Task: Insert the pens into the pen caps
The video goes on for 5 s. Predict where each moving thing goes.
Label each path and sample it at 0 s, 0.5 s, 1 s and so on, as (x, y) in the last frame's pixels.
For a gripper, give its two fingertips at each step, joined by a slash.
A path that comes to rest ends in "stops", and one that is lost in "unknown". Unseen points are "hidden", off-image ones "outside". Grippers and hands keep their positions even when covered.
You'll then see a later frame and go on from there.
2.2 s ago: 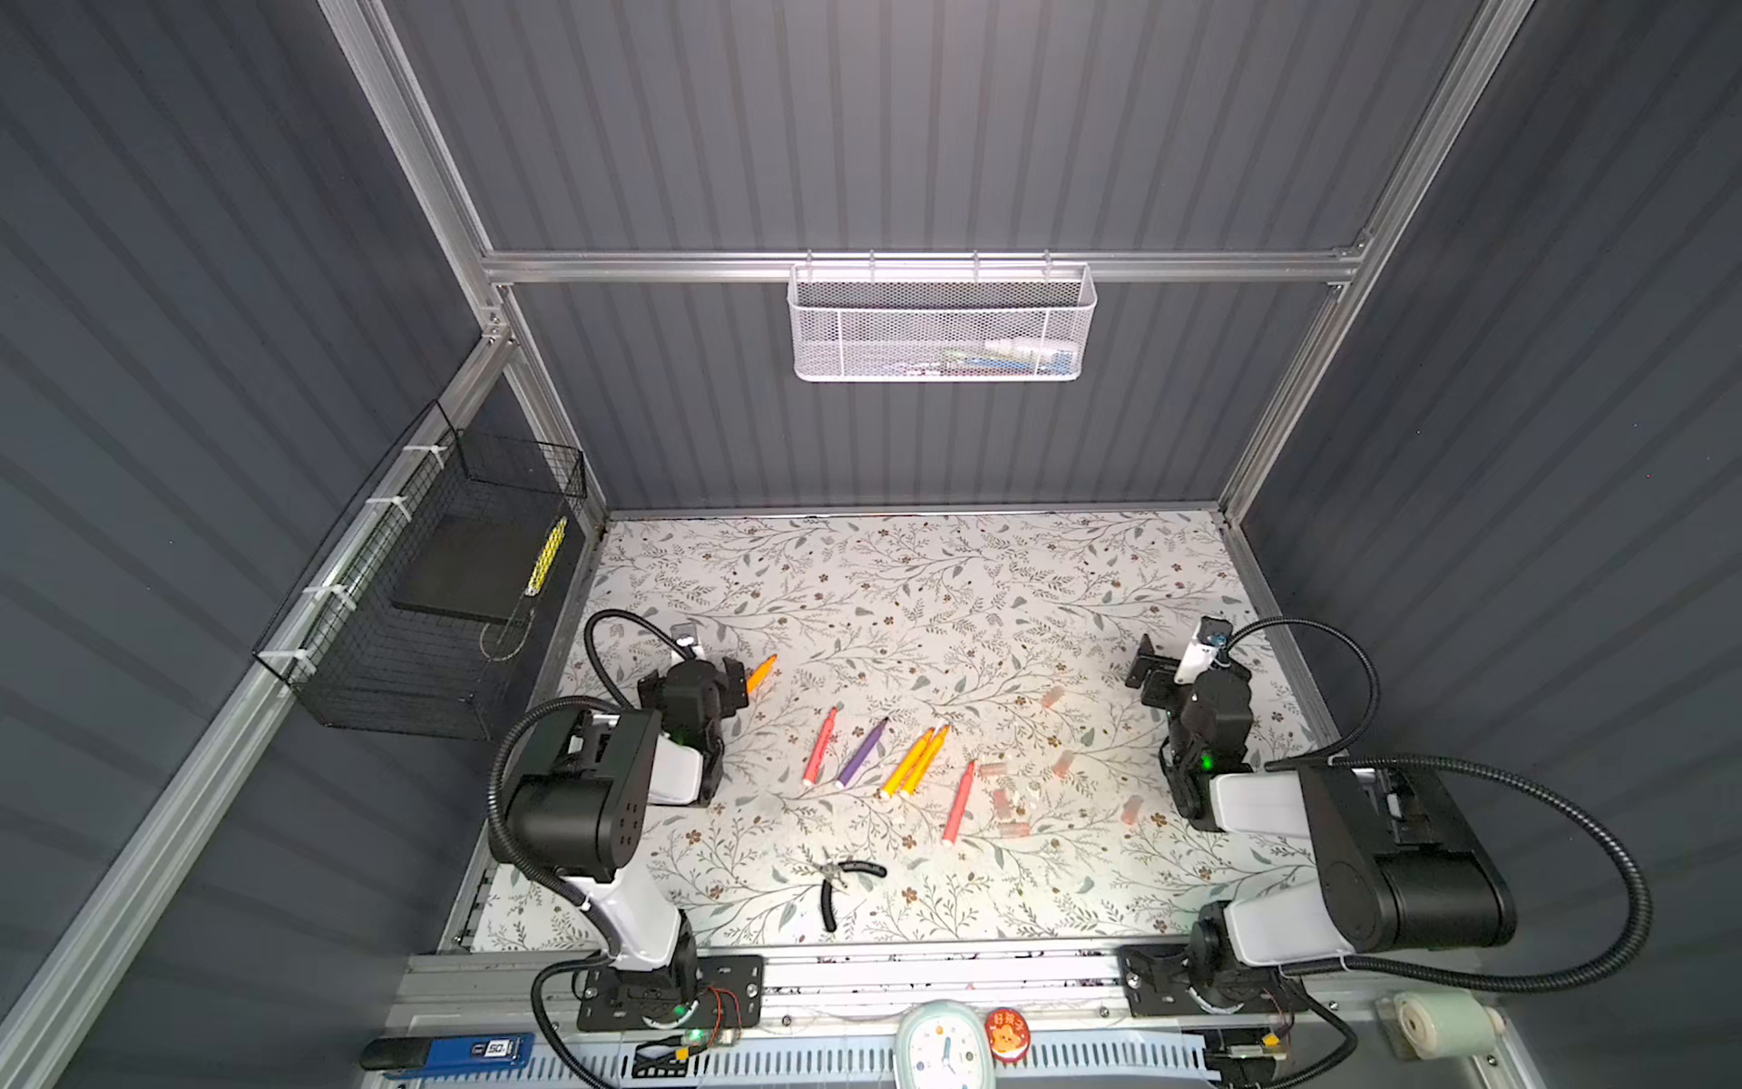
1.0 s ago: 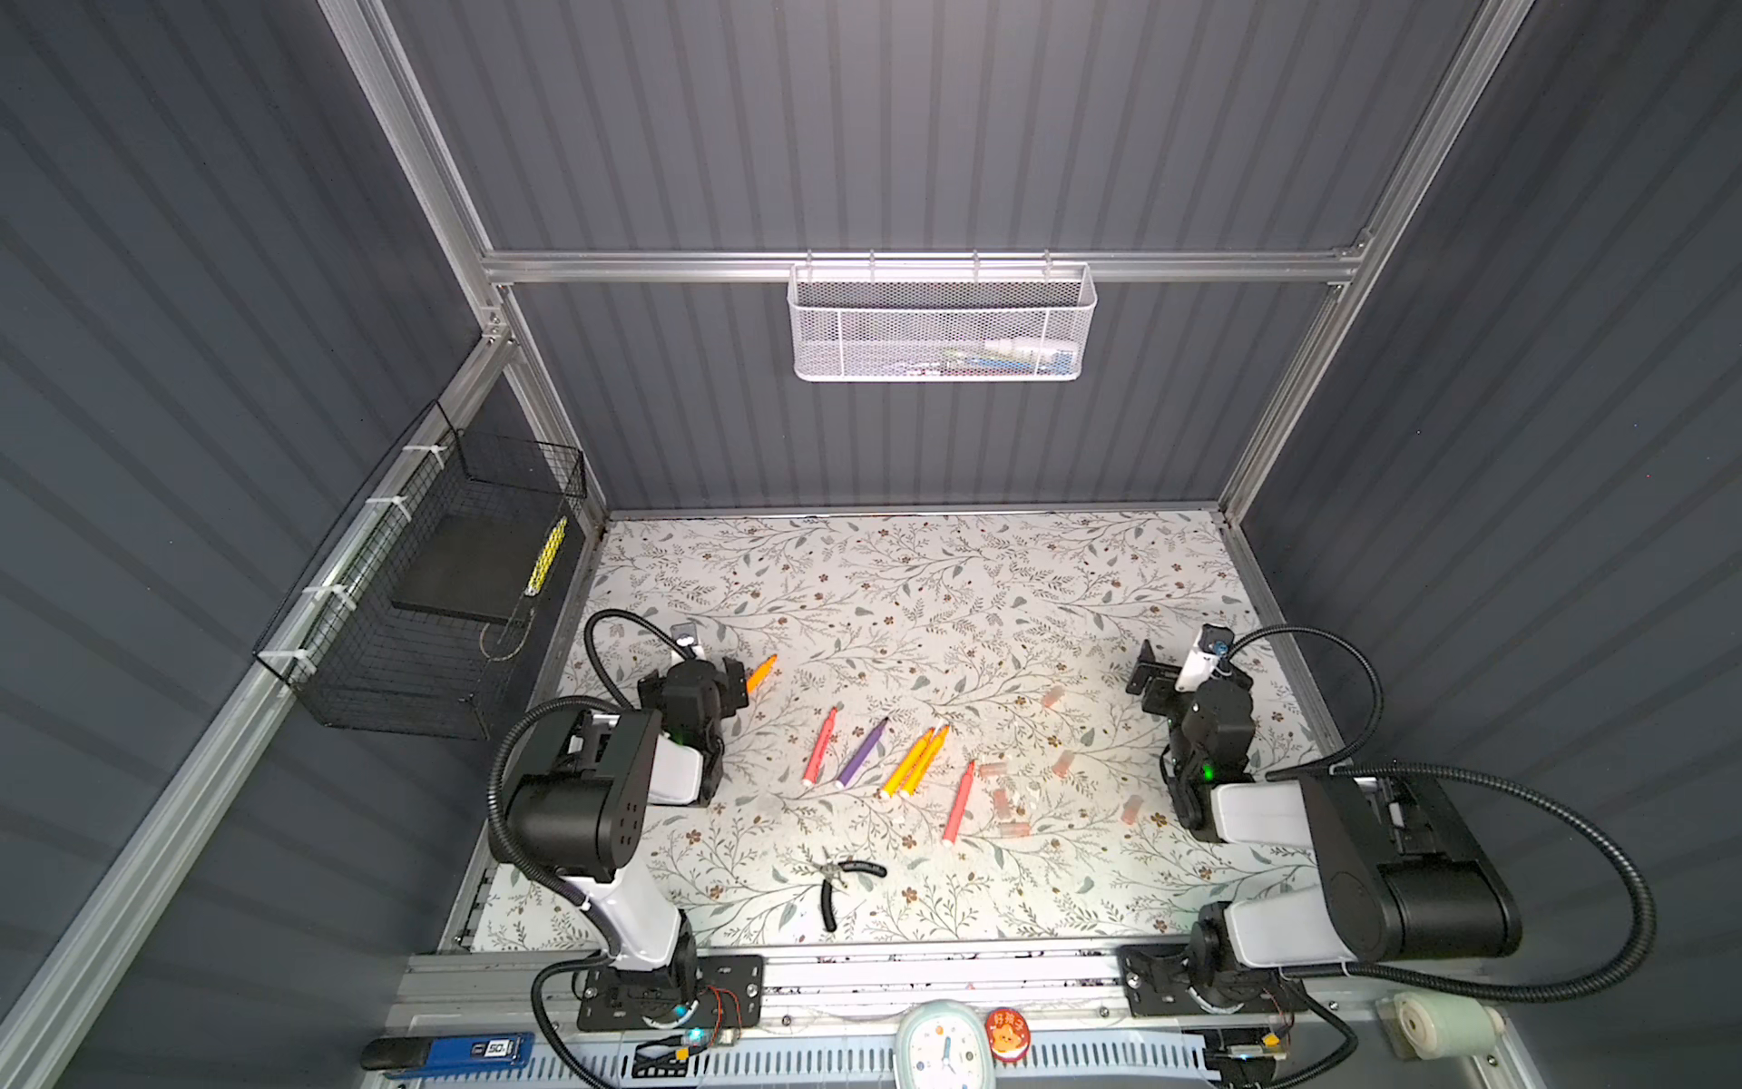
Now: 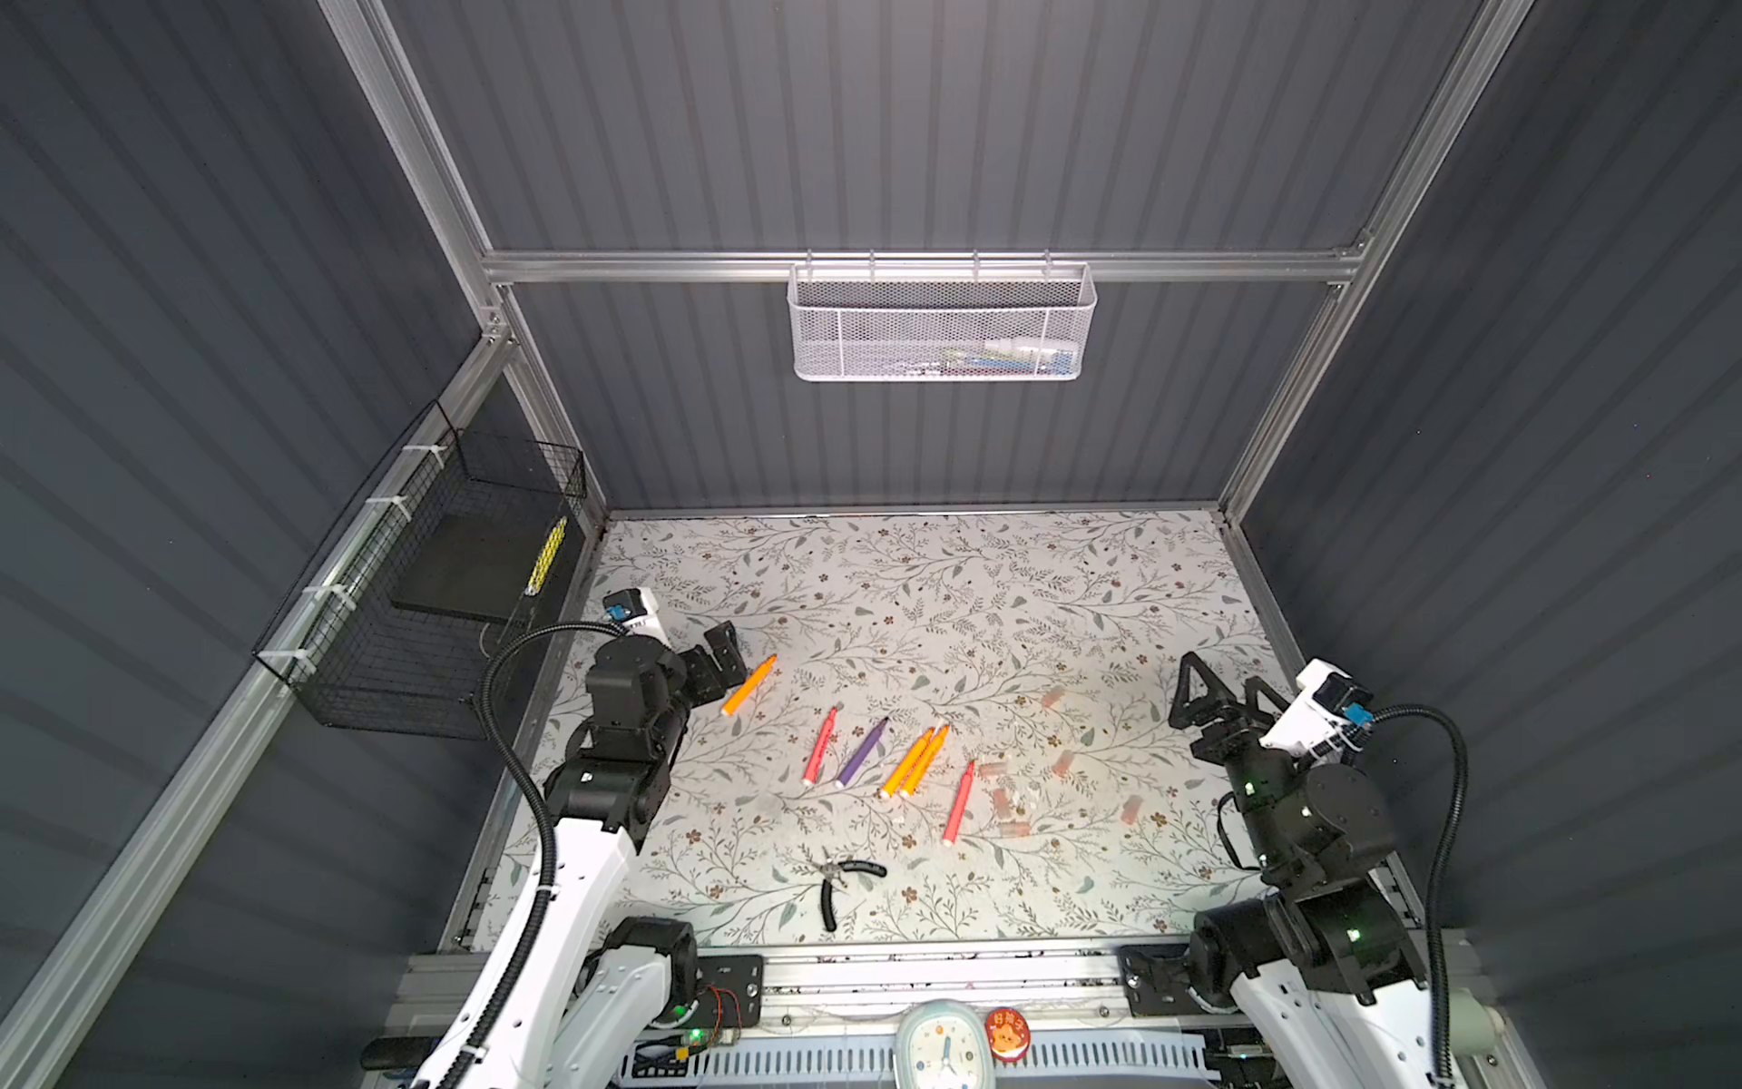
pink pen: (958, 800) (958, 800) (958, 800) (958, 800) hidden hidden hidden hidden hidden (974, 741) (967, 752)
left gripper: (708, 632)/(732, 623) (706, 665)/(736, 651) (799, 719)/(824, 712) (955, 787)/(969, 795) (958, 814)/(988, 822) (947, 815)/(972, 822) (947, 817)/(966, 822) (948, 812)/(965, 817) (954, 787)/(970, 792) (960, 762)/(976, 767) (954, 764)/(971, 770)
right gripper: (1173, 721)/(1189, 653) (1138, 700)/(1152, 651) (1134, 692)/(1152, 653) (1151, 692)/(1176, 656) (1143, 692)/(1168, 656) (1143, 691)/(1168, 655) (1144, 688)/(1168, 650) (1149, 687)/(1170, 648) (1149, 689)/(1170, 651) (1149, 691)/(1170, 653) (1081, 715)/(1090, 680)

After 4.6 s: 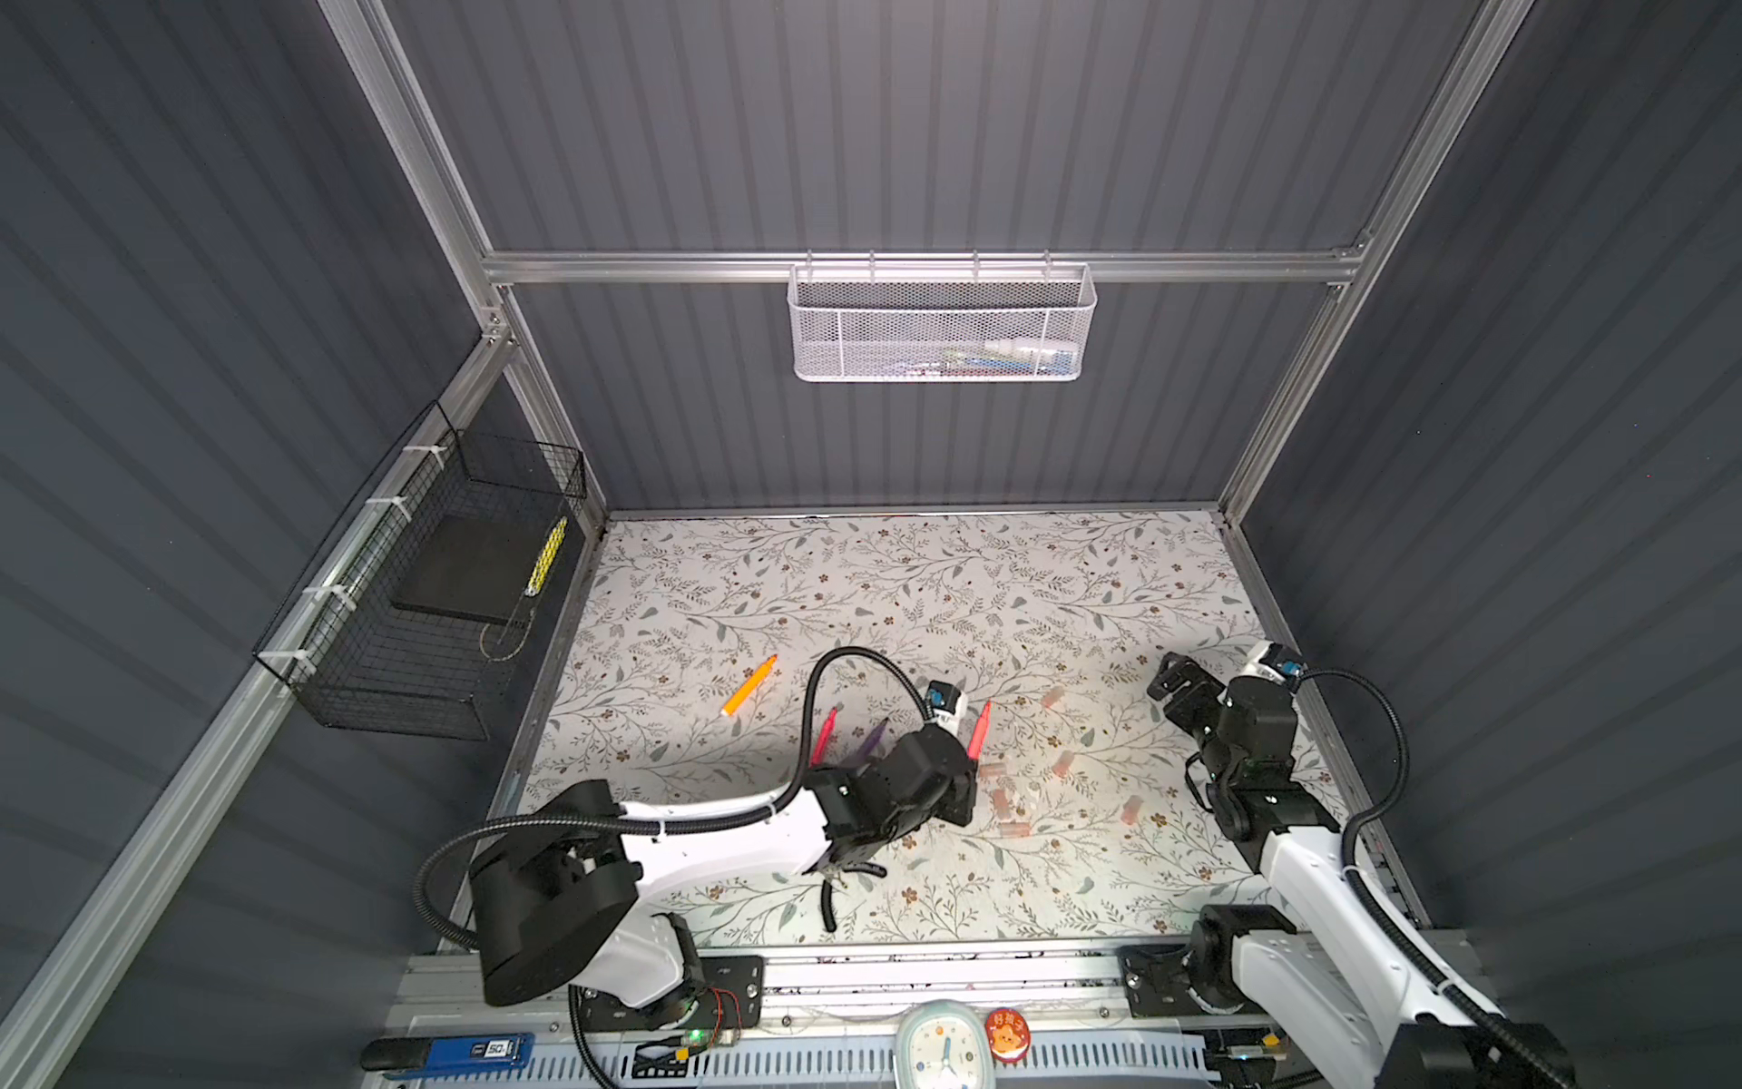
pink pen: (974, 741) (965, 755) (955, 770) (953, 770) (951, 770) (950, 770) (948, 768) (925, 748) (895, 742) (875, 741) (874, 742)
left gripper: (961, 757)/(977, 762) (953, 766)/(969, 772) (945, 776)/(961, 781) (944, 778)/(961, 784) (943, 780)/(961, 787) (942, 781)/(961, 790) (940, 777)/(956, 785) (915, 765)/(934, 771) (886, 759)/(905, 765) (867, 758)/(886, 762) (864, 760)/(883, 763)
right gripper: (1149, 692)/(1170, 653) (1064, 721)/(1070, 686) (980, 751)/(969, 719) (972, 756)/(962, 724) (964, 761)/(955, 728) (958, 765)/(949, 731) (956, 763)/(947, 732) (995, 771)/(982, 724) (1032, 811)/(1025, 770) (1034, 837)/(1029, 805) (999, 838)/(993, 805)

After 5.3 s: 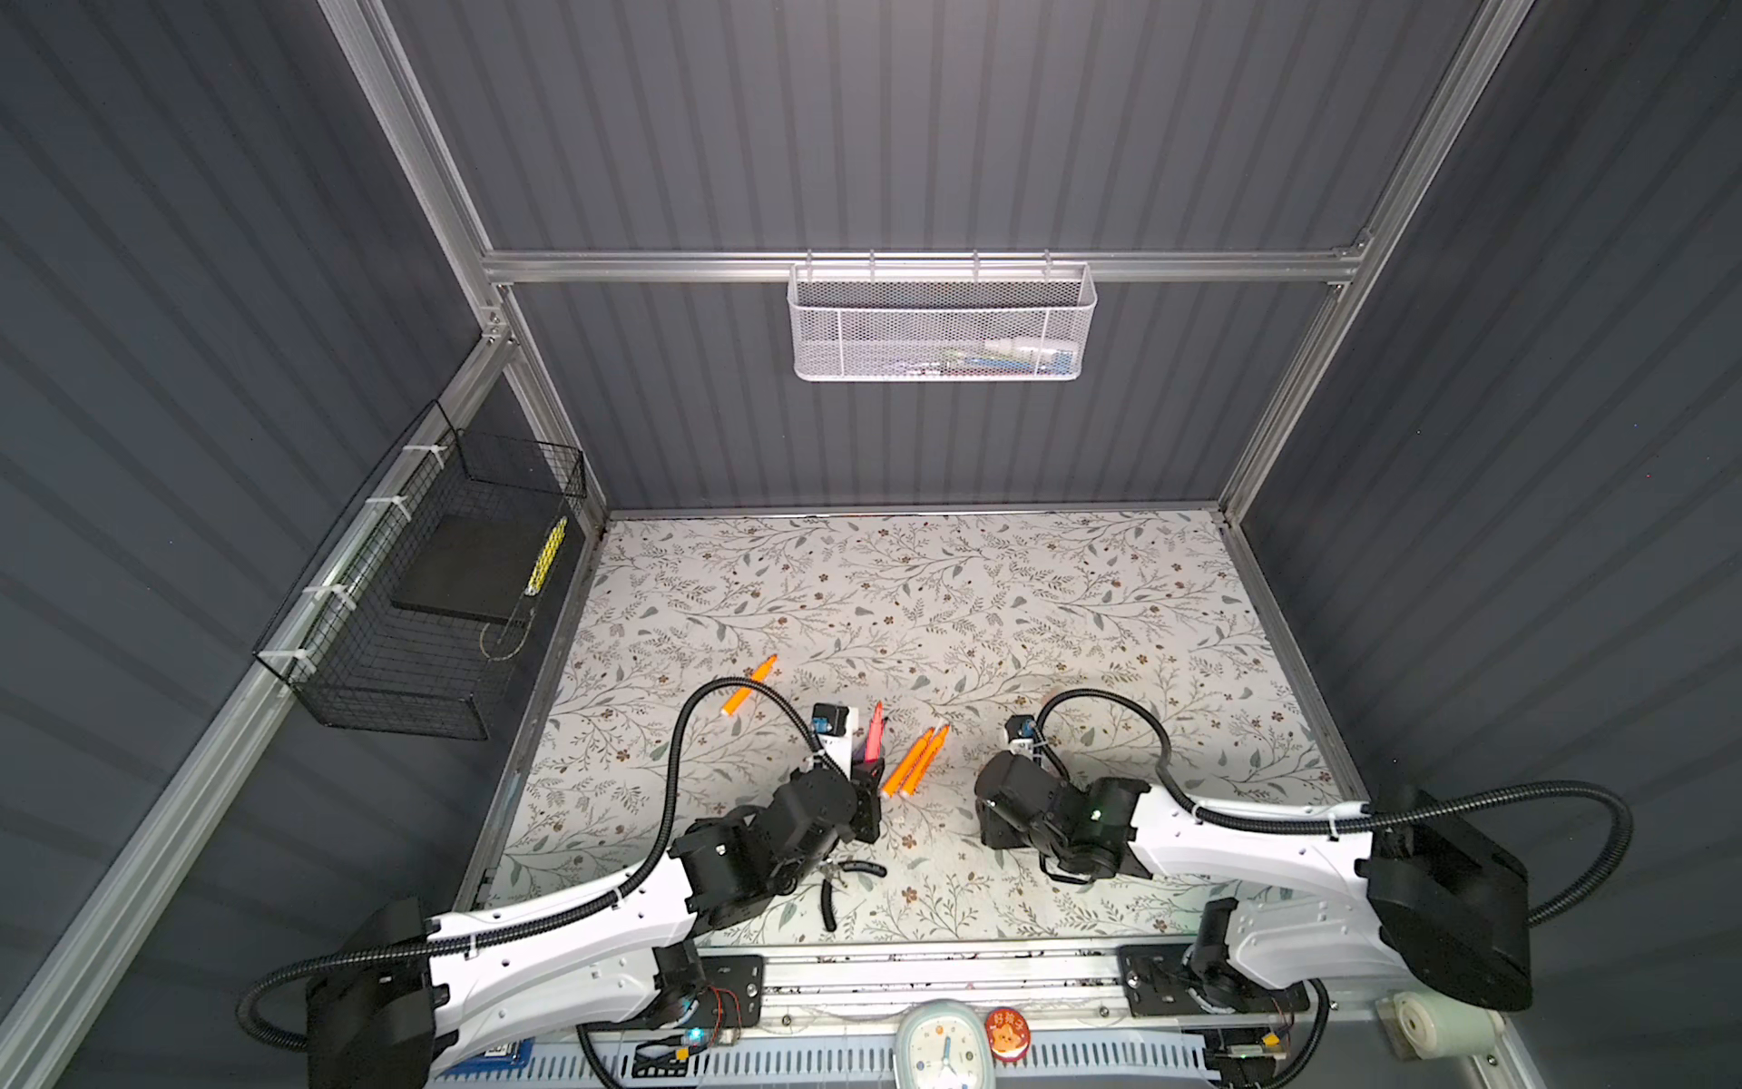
pink pen: (874, 743) (874, 743) (874, 743) (874, 743) (874, 743) (871, 743) (876, 745) (890, 750) (902, 754) (914, 758) (926, 762)
left gripper: (863, 760)/(882, 765) (863, 760)/(882, 765) (863, 760)/(882, 765) (863, 760)/(882, 765) (863, 760)/(882, 765) (863, 760)/(882, 765) (865, 761)/(885, 766) (879, 764)/(901, 770) (891, 768)/(912, 774) (901, 772)/(923, 779) (912, 775)/(934, 783)
right gripper: (991, 841)/(988, 809) (993, 848)/(991, 815) (1000, 847)/(1001, 817) (1006, 842)/(1009, 818) (1010, 836)/(1015, 822) (1010, 836)/(1015, 822) (999, 816)/(998, 802) (999, 755)/(997, 742) (984, 734)/(983, 720) (966, 722)/(967, 708) (948, 710)/(950, 697)

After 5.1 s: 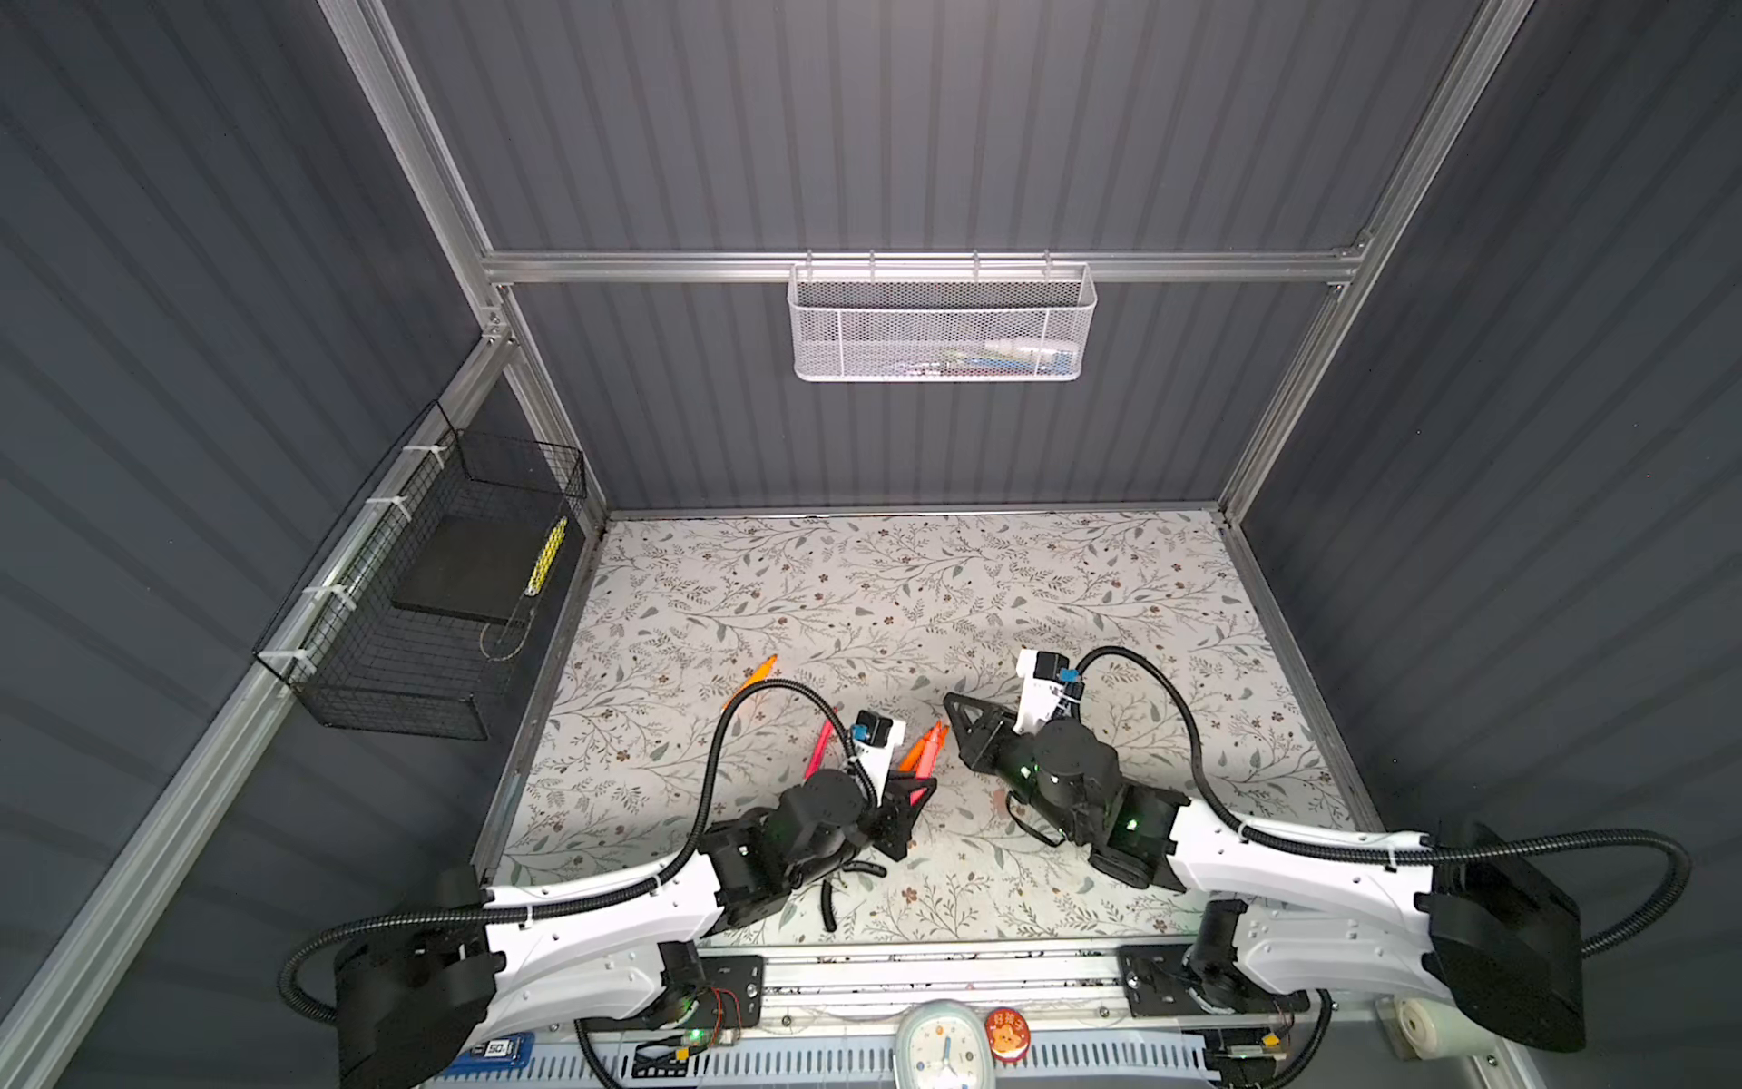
translucent pink pen cap: hidden hidden hidden hidden hidden hidden hidden hidden (942, 743) (940, 742) (925, 707)
right gripper: (945, 708)/(947, 694) (940, 699)/(943, 685) (937, 701)/(940, 688) (931, 715)/(932, 701) (928, 726)/(928, 713) (938, 724)/(938, 711) (943, 725)/(943, 711) (938, 728)/(938, 712) (946, 734)/(948, 718) (947, 746)/(954, 730) (938, 762)/(962, 739)

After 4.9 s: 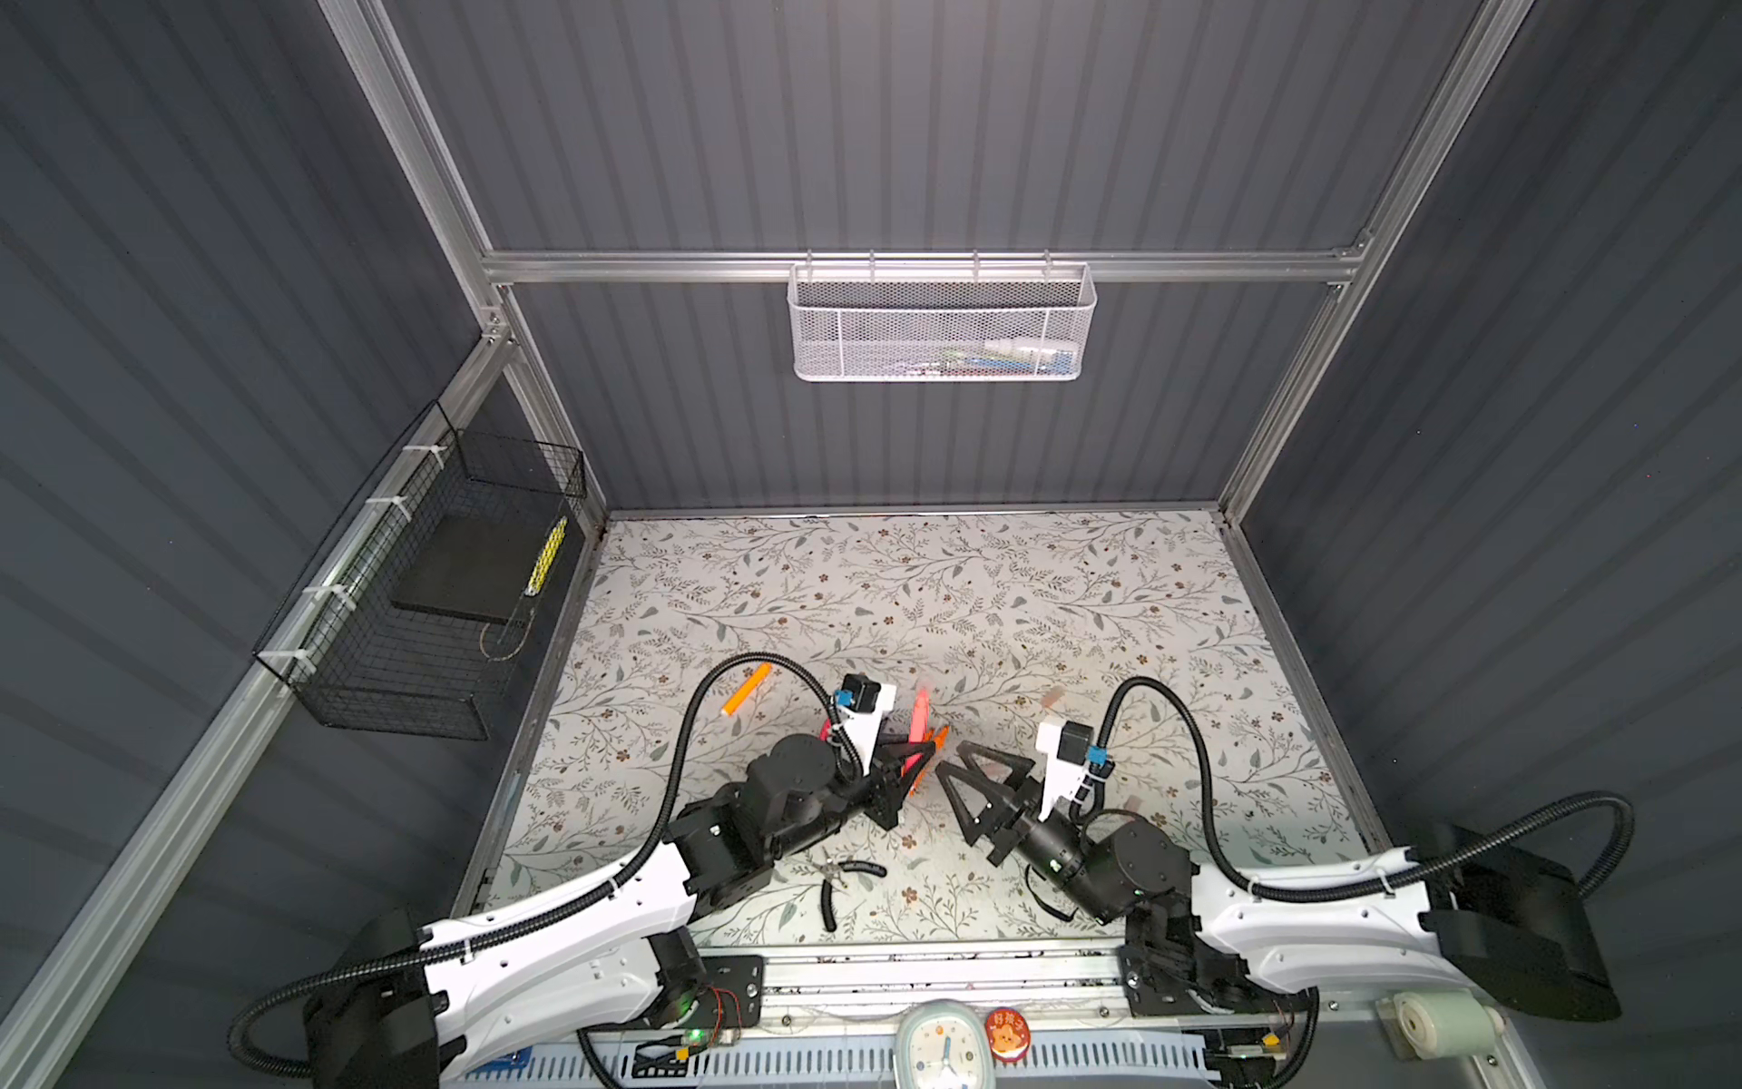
pink pen: (917, 732) (928, 742) (940, 752) (944, 758) (947, 762) (951, 761) (942, 757) (933, 755) (929, 746) stops
translucent pink pen cap: (923, 705) (935, 715) (947, 725) (952, 731) (957, 735) (962, 735) (953, 732) (944, 731) (942, 723) stops
left gripper: (909, 741)/(934, 749) (920, 748)/(945, 757) (931, 755)/(956, 766) (936, 761)/(962, 770) (939, 764)/(966, 775) (943, 764)/(970, 778) (935, 760)/(959, 773) (927, 757)/(952, 768) (924, 743)/(947, 757) (920, 730)/(942, 746) (912, 742)/(934, 754)
right gripper: (936, 768)/(961, 743) (943, 741)/(967, 721) (949, 713)/(973, 699) (943, 697)/(957, 683) (951, 701)/(959, 685) (957, 700)/(965, 683) (951, 700)/(959, 684) (941, 700)/(950, 684) (940, 689)/(948, 673) (939, 678)/(947, 662) (926, 691)/(934, 677)

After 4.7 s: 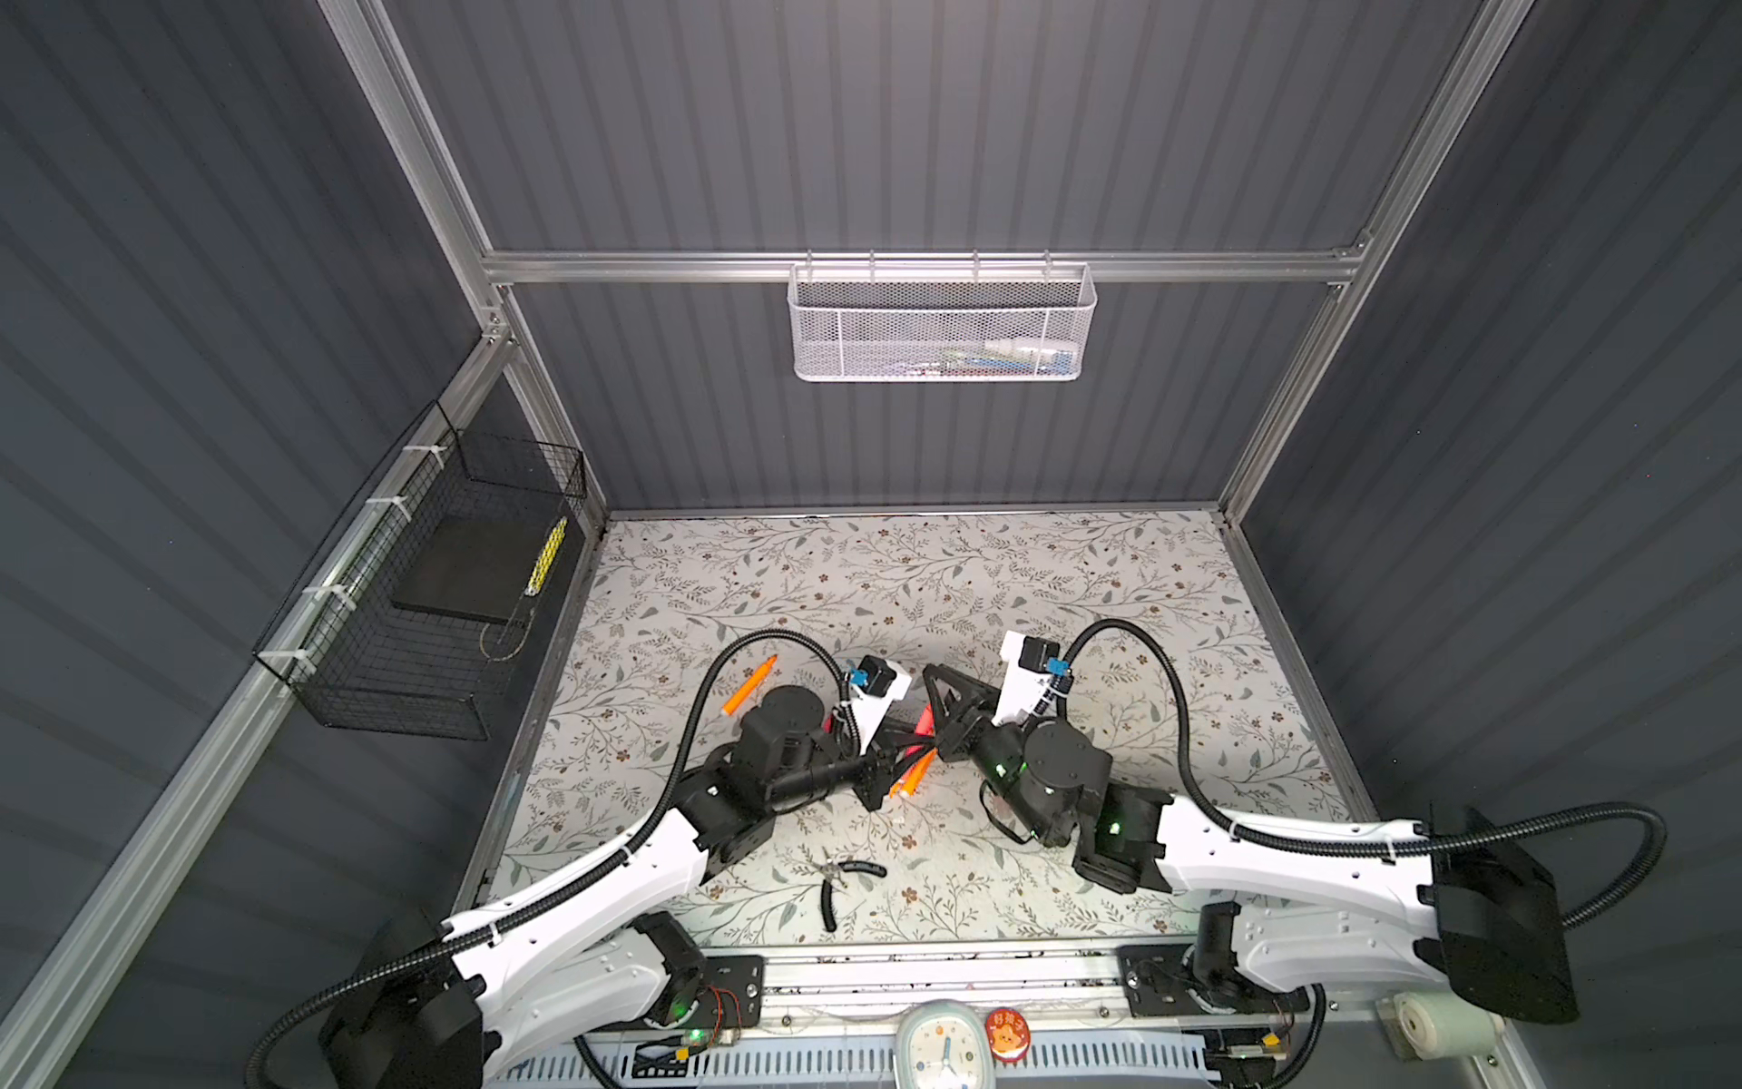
pink pen: (917, 741) (920, 751) (903, 698) (903, 660) (917, 636) (892, 638) (857, 653) (863, 643) stops
translucent pink pen cap: (928, 719) (931, 730) (912, 670) (911, 631) (925, 608) hidden hidden hidden hidden hidden hidden
left gripper: (912, 732)/(934, 746) (912, 749)/(934, 760) (895, 697)/(919, 708) (894, 662)/(917, 671) (907, 642)/(927, 649) (882, 647)/(901, 652) (849, 664)/(868, 667) (855, 653)/(874, 656) stops
right gripper: (923, 678)/(931, 664) (928, 700)/(936, 686) (915, 737)/(936, 723) (952, 753)/(973, 731) (1032, 752)/(1042, 712) (1085, 750)/(1098, 705) (1110, 738)/(1135, 694) stops

